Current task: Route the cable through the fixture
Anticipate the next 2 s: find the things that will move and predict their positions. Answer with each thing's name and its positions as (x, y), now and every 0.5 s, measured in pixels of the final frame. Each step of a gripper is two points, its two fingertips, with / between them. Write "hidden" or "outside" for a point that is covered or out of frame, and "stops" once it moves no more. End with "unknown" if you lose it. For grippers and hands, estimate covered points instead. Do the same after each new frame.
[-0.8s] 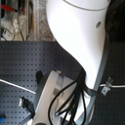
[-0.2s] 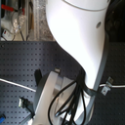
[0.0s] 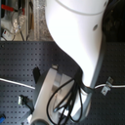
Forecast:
white cable: (62, 95) (62, 94) (62, 92) (62, 91) (62, 90)
robot gripper: (50, 106)/(53, 107) (44, 101)/(47, 102) (41, 96)/(44, 97) (38, 93)/(41, 93) (35, 90)/(38, 90)

